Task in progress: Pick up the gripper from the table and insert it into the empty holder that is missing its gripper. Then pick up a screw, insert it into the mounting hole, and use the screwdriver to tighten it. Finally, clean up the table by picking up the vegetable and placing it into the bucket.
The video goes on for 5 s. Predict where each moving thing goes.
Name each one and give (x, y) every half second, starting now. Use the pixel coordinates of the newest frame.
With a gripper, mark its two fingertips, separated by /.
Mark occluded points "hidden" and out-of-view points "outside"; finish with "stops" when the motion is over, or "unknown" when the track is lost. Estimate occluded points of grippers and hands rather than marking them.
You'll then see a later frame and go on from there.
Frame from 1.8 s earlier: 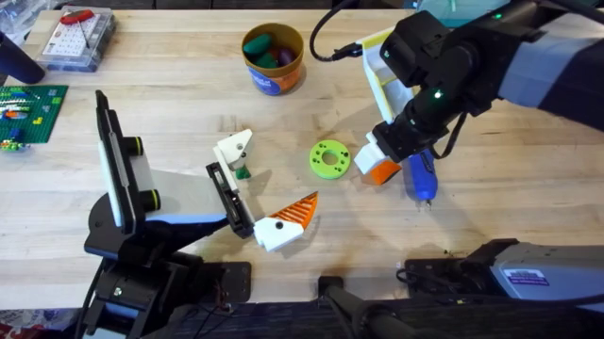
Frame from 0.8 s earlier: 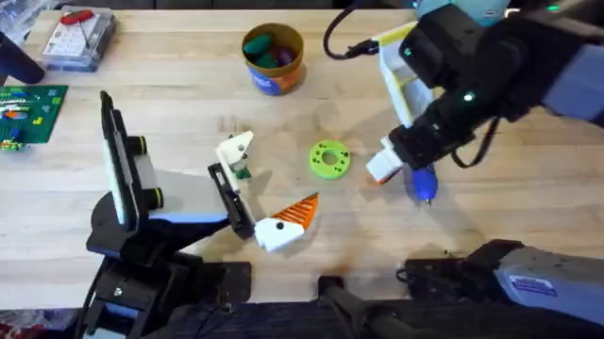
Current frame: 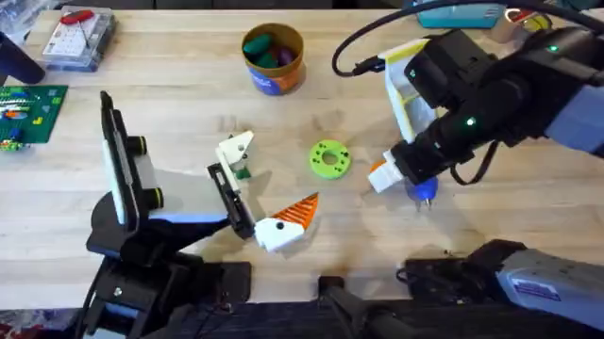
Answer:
orange gripper finger: (383, 172) hidden hidden (383, 175) (379, 156) (367, 127) (342, 81) (336, 88) (325, 120) (303, 137) (289, 152)
right gripper: (382, 172)/(396, 164) (382, 174)/(393, 166) (383, 174)/(391, 168) (383, 175)/(389, 170) (378, 156)/(383, 156) (366, 126)/(369, 131) (348, 83)/(350, 88) (346, 88)/(346, 97) (334, 117)/(335, 128) (313, 133)/(315, 143) (299, 146)/(302, 156)

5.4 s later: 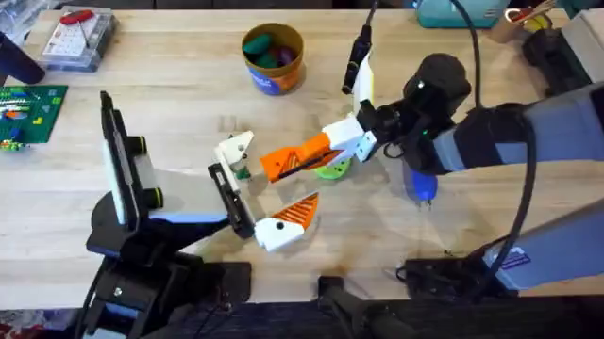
orange gripper finger: (282, 163) (276, 161) (271, 159) (267, 157) (266, 157) (265, 156) (262, 154) (257, 151) (252, 149) stops
right gripper: (292, 155)/(295, 165) (287, 152)/(290, 162) (281, 150)/(285, 160) (278, 148)/(282, 158) (277, 147)/(281, 158) (276, 146)/(280, 157) (273, 144)/(277, 155) (268, 140)/(272, 152) (262, 137)/(266, 149) (256, 137)/(261, 148) (255, 136)/(261, 150)

